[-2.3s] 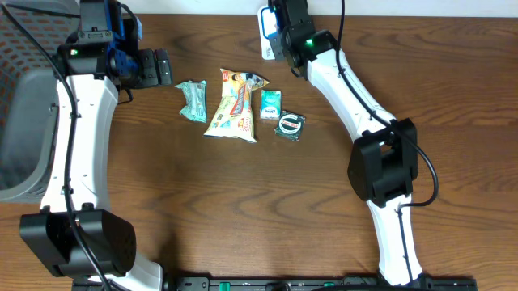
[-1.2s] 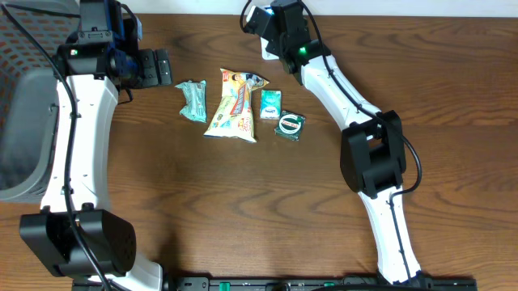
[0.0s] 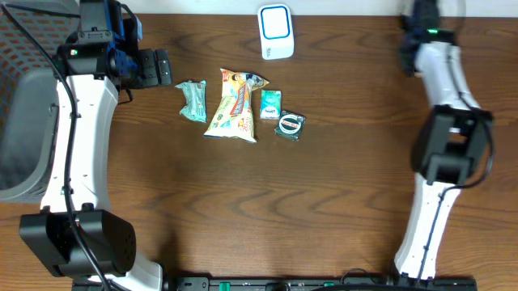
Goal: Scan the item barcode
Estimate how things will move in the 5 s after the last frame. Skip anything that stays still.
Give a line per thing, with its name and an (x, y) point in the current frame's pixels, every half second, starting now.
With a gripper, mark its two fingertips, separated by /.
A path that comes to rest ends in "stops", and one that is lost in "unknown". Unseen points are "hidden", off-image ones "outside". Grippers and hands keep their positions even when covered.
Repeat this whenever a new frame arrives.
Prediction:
teal tissue pack: (270, 104) (270, 104) (270, 104) (270, 104) (270, 104) (270, 104) (281, 97) (286, 84) (288, 72) hidden hidden
robot's right gripper: (424, 61)/(425, 60) (438, 83)/(468, 80) (359, 64)/(392, 55) (275, 78)/(296, 73) (266, 97)/(283, 97) (269, 106)/(274, 106) (282, 100)/(283, 100) (292, 71)/(292, 72) (290, 70)/(290, 70) (285, 78)/(285, 78) (284, 48)/(284, 47)

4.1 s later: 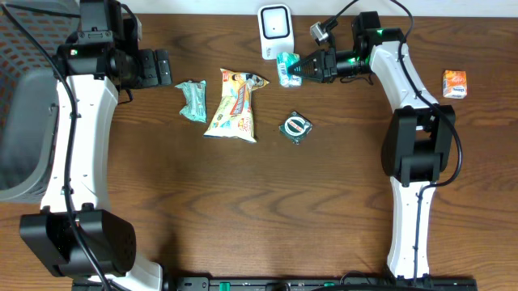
teal tissue pack: (289, 70) hidden hidden hidden hidden hidden hidden hidden (435, 76) stops
robot's right gripper: (289, 71)/(289, 71) (287, 83)/(287, 84) (278, 33)/(279, 32) (278, 11)/(278, 10) (287, 12)/(288, 11) (321, 15)/(321, 15) (420, 62)/(421, 62) (428, 75)/(459, 75) (382, 25)/(415, 25) (272, 57)/(280, 54) (242, 99)/(243, 98)

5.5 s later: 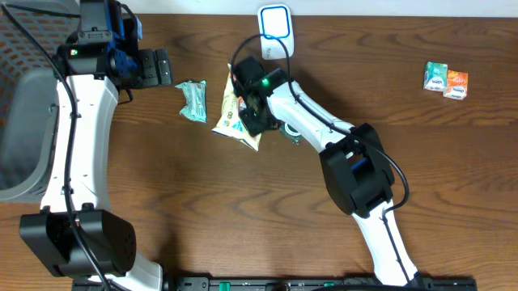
yellow and white snack bag: (243, 108) (239, 109) (238, 114) (237, 132) (239, 134) (239, 132) (242, 135) stops
robot's right gripper: (258, 128)/(258, 128) (249, 101)/(249, 101) (237, 111)/(237, 111) (238, 141)/(238, 141) (237, 99)/(237, 99) (241, 112)/(241, 112) (250, 123)/(253, 122) (241, 165)/(243, 164) (243, 127)/(248, 124) (251, 123)/(255, 121) (274, 101)/(280, 98)

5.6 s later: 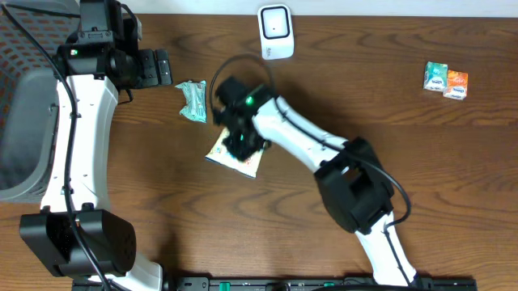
yellow and white snack bag: (244, 133) (248, 127) (249, 125) (249, 125) (249, 125) (249, 125) (249, 125) (244, 124) (285, 106) stops
dark green packet with round white label: hidden hidden (295, 127) (305, 129) (343, 124) (343, 124) (343, 124) hidden (343, 124) stops
robot's right gripper: (238, 155)/(241, 154) (260, 150)/(262, 149) (275, 115)/(283, 112) (278, 128)/(280, 128) (324, 129)/(328, 128) (264, 118)/(295, 113) (249, 120)/(274, 118) (252, 128)/(252, 128) (302, 91)/(302, 91) (286, 93)/(315, 82) (283, 97)/(310, 97)

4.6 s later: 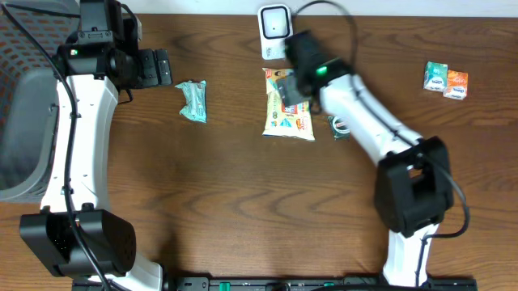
yellow and white snack bag: (288, 104) (288, 104) (297, 89) (305, 79) (306, 95) (287, 111) (282, 122) (281, 123) stops
robot's right gripper: (287, 90)/(320, 81) (279, 99)/(304, 100) (286, 103)/(286, 103) (307, 81)/(307, 81) (305, 108)/(308, 104) (258, 134)/(271, 120) (290, 109)/(290, 109) (289, 136)/(289, 136) (274, 93)/(274, 93) (272, 108)/(272, 108) (288, 120)/(291, 119)

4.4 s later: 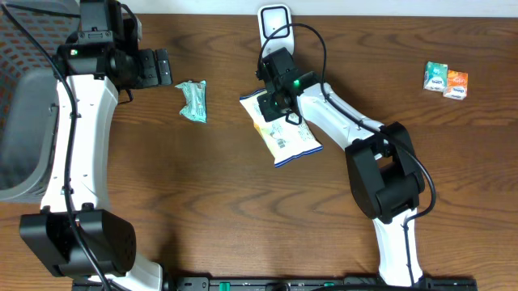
yellow and white snack bag: (281, 124) (282, 126) (284, 128) (284, 129) (284, 129) (277, 130) (269, 127) (294, 107) (288, 111) (282, 116) (280, 76)
robot's right gripper: (270, 108)/(270, 108) (285, 116)/(289, 114) (291, 150)/(297, 148) (280, 96)/(317, 87) (279, 106)/(307, 105) (271, 123)/(291, 122) (272, 127)/(272, 127) (299, 103)/(312, 102) (289, 107)/(319, 105) (281, 110)/(281, 110) (281, 73)/(281, 73)

